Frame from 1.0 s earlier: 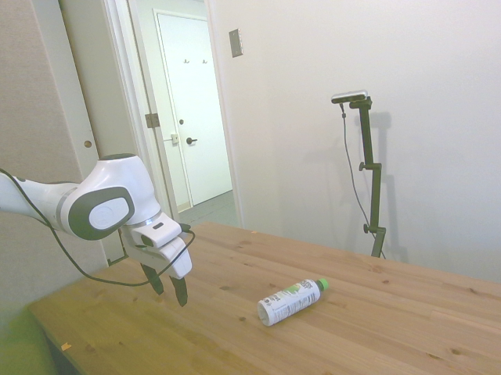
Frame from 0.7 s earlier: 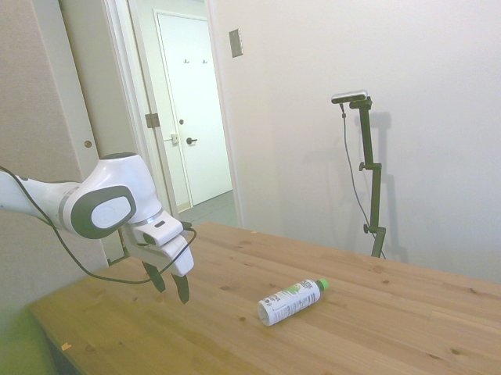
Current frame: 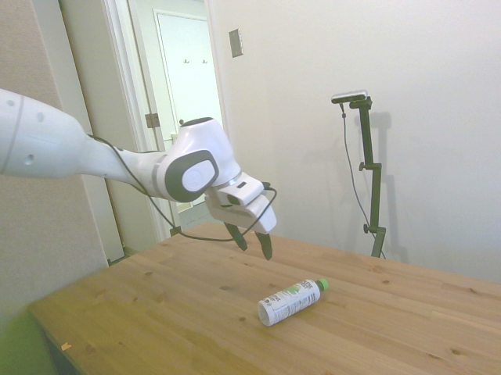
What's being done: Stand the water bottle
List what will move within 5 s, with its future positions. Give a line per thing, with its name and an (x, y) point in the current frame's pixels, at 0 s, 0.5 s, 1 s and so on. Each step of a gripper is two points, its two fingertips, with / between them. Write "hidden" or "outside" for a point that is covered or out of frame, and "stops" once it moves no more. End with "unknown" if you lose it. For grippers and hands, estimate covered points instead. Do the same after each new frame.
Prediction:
white bottle with green cap: (292, 302) (292, 302) (292, 302) (292, 302) (292, 302) (291, 302) (289, 299) (276, 273) (261, 240) (256, 220) (265, 223)
gripper: (268, 255)/(246, 247) (313, 264)/(291, 254) (325, 280)/(304, 268) (331, 292)/(311, 279) (331, 295)/(310, 282) (326, 293)/(309, 282) (322, 289)/(313, 284) (303, 252)/(297, 249) (274, 207)/(268, 206) (262, 192)/(256, 192) (269, 196)/(264, 195)

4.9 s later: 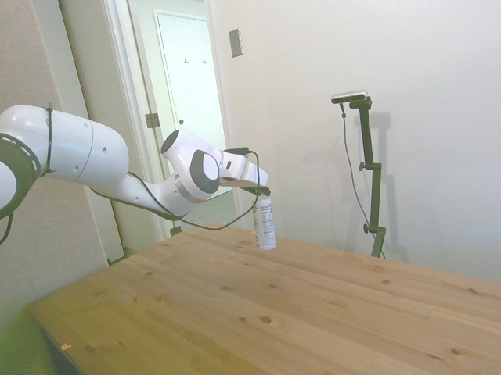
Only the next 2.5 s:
white bottle with green cap: (264, 220) (269, 233) (269, 239) (270, 242) stops
gripper: (267, 193)/(262, 192) (272, 210)/(267, 210) (271, 212)/(265, 211) (272, 216)/(267, 215) (273, 214)/(260, 212) (250, 192)/(233, 189)

